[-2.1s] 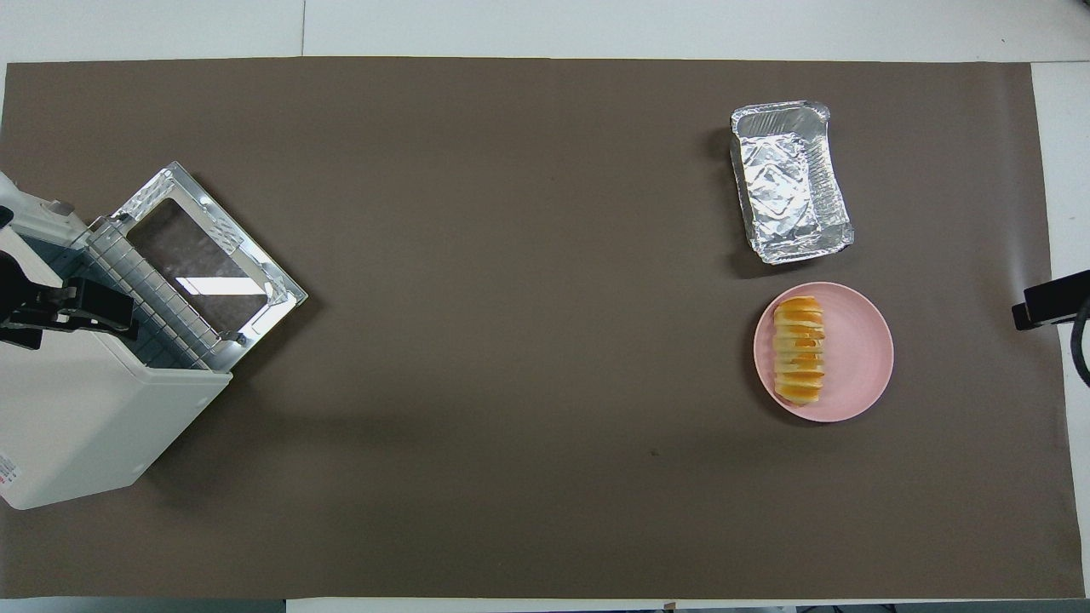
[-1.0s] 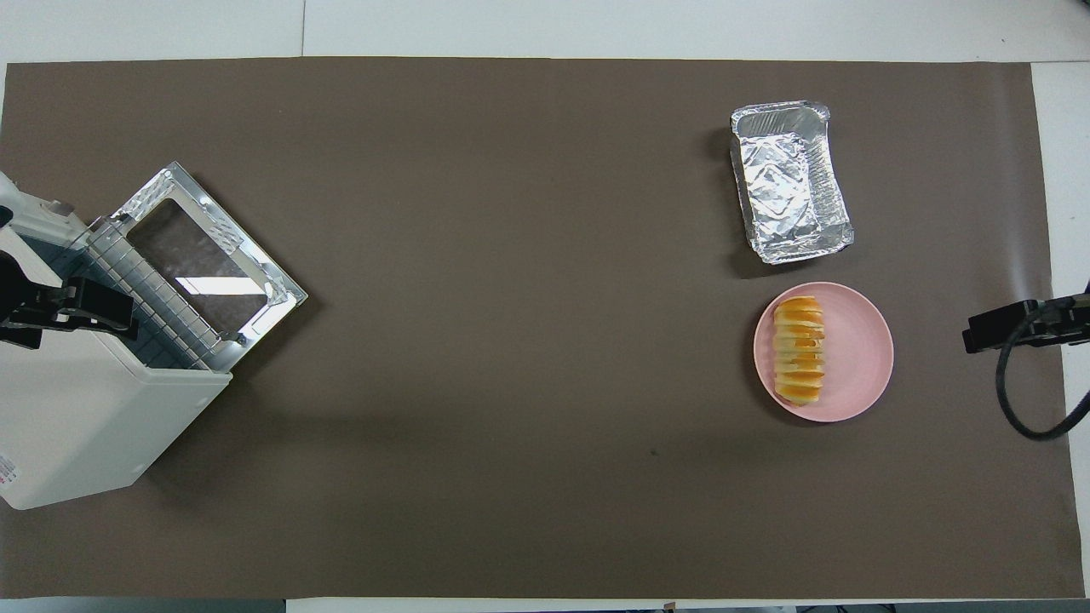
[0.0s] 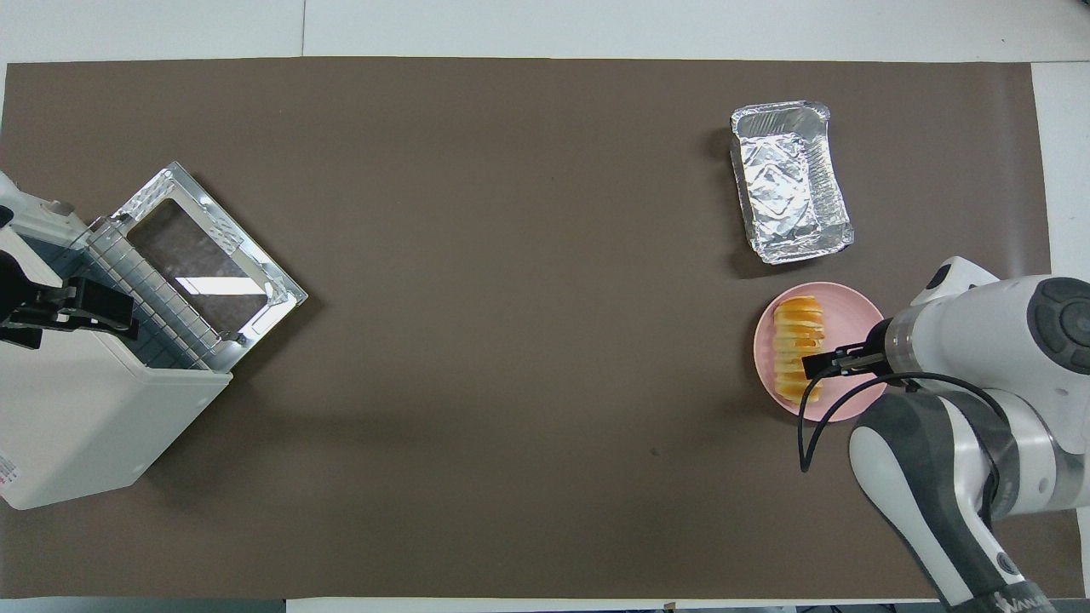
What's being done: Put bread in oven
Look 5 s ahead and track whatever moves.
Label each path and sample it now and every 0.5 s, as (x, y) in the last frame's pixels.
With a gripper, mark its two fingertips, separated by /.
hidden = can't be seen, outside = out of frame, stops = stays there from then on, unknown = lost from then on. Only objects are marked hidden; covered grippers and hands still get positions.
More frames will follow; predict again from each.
ridged golden bread loaf: (797, 349) (797, 349) (797, 349) (797, 349) (794, 349) (813, 334) (845, 259) (833, 196) (800, 168) (781, 169) (776, 176)
robot's right gripper: (884, 353)/(817, 365) (835, 327)/(775, 340) (826, 332)/(767, 346) (814, 337)/(775, 347) (797, 339)/(790, 341) (814, 328)/(809, 329) (852, 247)/(846, 249) (841, 182)/(836, 184) (794, 149)/(790, 151) (786, 159)/(782, 161) (796, 161)/(776, 172)

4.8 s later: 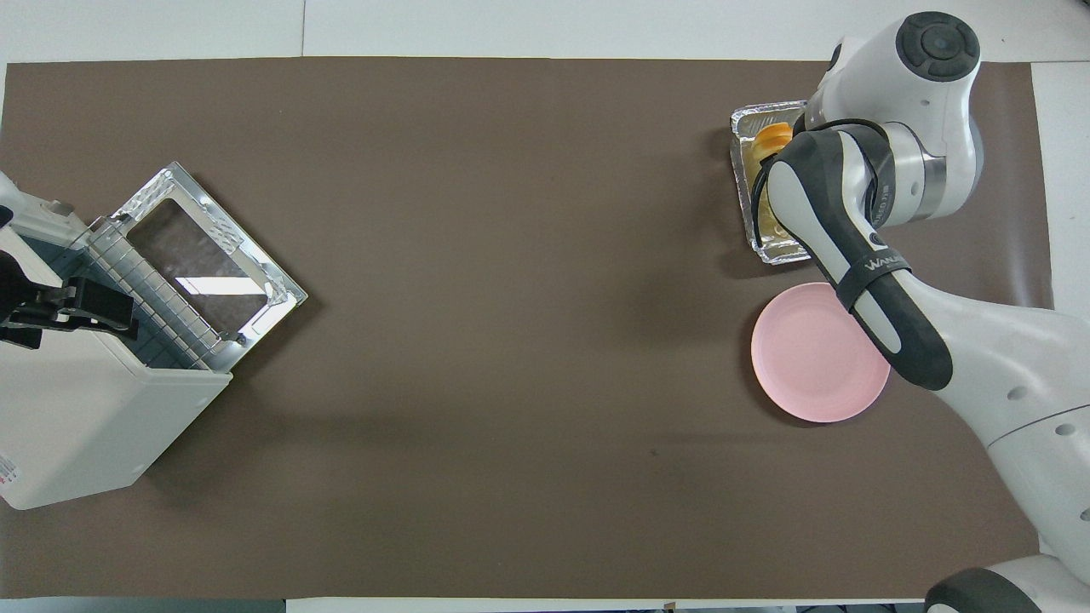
ridged golden bread loaf: (778, 175) (770, 177) (770, 177) (770, 177) (776, 182) (771, 190) (674, 209) (532, 263) (492, 302) (496, 310) (497, 311)
aluminium foil tray: (790, 182) (787, 182) (787, 182) (787, 182) (793, 186) (785, 194) (686, 213) (534, 270) (493, 312) (498, 321) (500, 324)
robot's left gripper: (127, 329)/(35, 337) (127, 329)/(35, 337) (127, 329)/(35, 337) (127, 329)/(35, 337) (127, 329)/(35, 337) (127, 329)/(35, 337) (127, 329)/(35, 337) (127, 329)/(35, 337) (129, 329)/(37, 337) (137, 329)/(45, 335) (209, 301)/(120, 304)
robot's right gripper: (788, 164)/(780, 168) (831, 154)/(782, 179) (875, 146)/(819, 173) (848, 165)/(814, 182) (829, 174)/(828, 175) (838, 173)/(837, 173) (741, 197)/(740, 197) (580, 268)/(578, 268) (539, 315)/(538, 315) (549, 320)/(540, 320) (605, 306)/(547, 301)

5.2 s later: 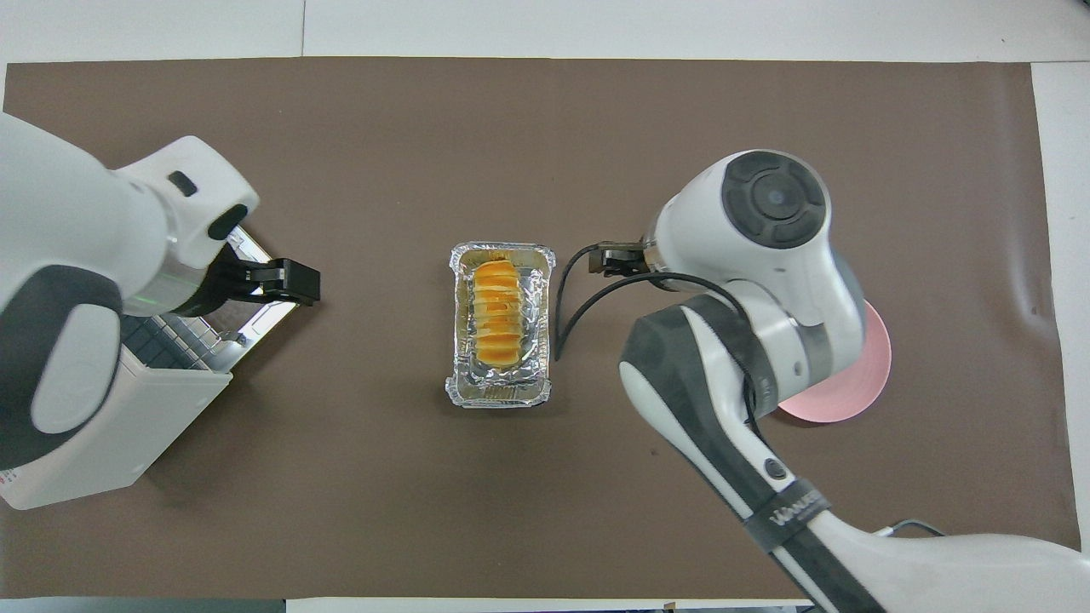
ridged golden bread loaf: (497, 312) (497, 312) (497, 312) (497, 312) (497, 308) (459, 284) (322, 230) (193, 240) (136, 270) (128, 294) (113, 301)
aluminium foil tray: (501, 325) (501, 325) (501, 325) (501, 325) (501, 320) (461, 293) (321, 240) (195, 250) (136, 275) (125, 286) (112, 289)
robot's left gripper: (305, 294)/(220, 296) (518, 310)/(448, 309) (567, 339)/(503, 337) (564, 347)/(526, 347) (544, 348)/(543, 348) (526, 305)/(525, 305) (375, 217)/(374, 218) (243, 226)/(242, 227) (185, 246)/(184, 247) (177, 270)/(176, 271) (158, 284)/(157, 285)
robot's right gripper: (673, 276)/(606, 271) (853, 229)/(781, 242) (1003, 277)/(918, 297) (1066, 319)/(975, 335) outside/(1002, 316) outside/(996, 315) stops

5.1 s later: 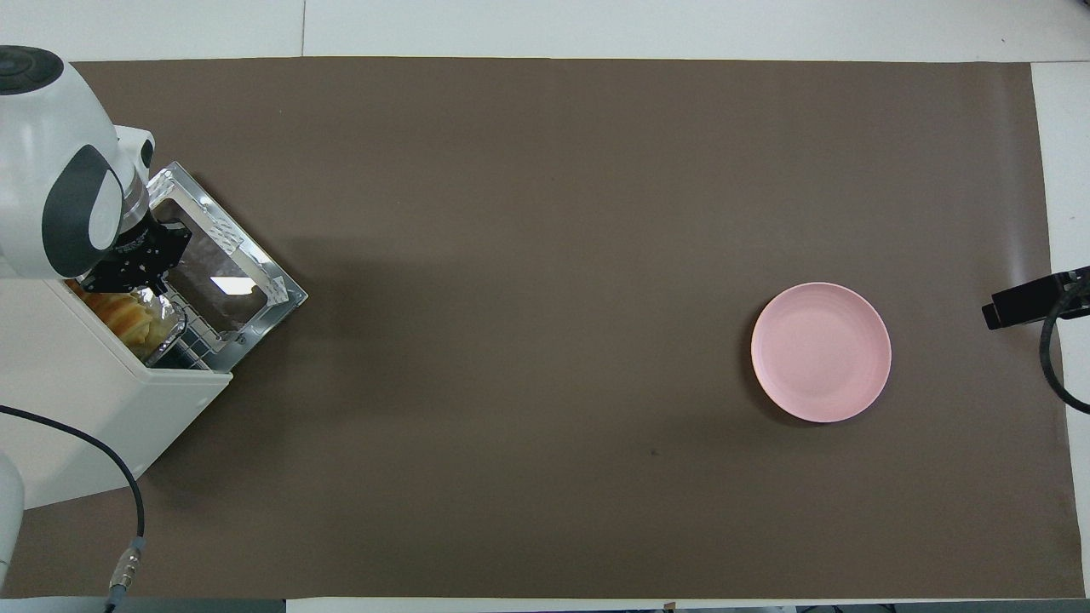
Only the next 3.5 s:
robot's left gripper: (157, 287)/(155, 287) (159, 267)/(118, 290) (150, 202)/(81, 242) (103, 205)/(25, 246) (55, 278)/outside (72, 309)/outside (101, 308)/(5, 306) (127, 306)/(32, 300)

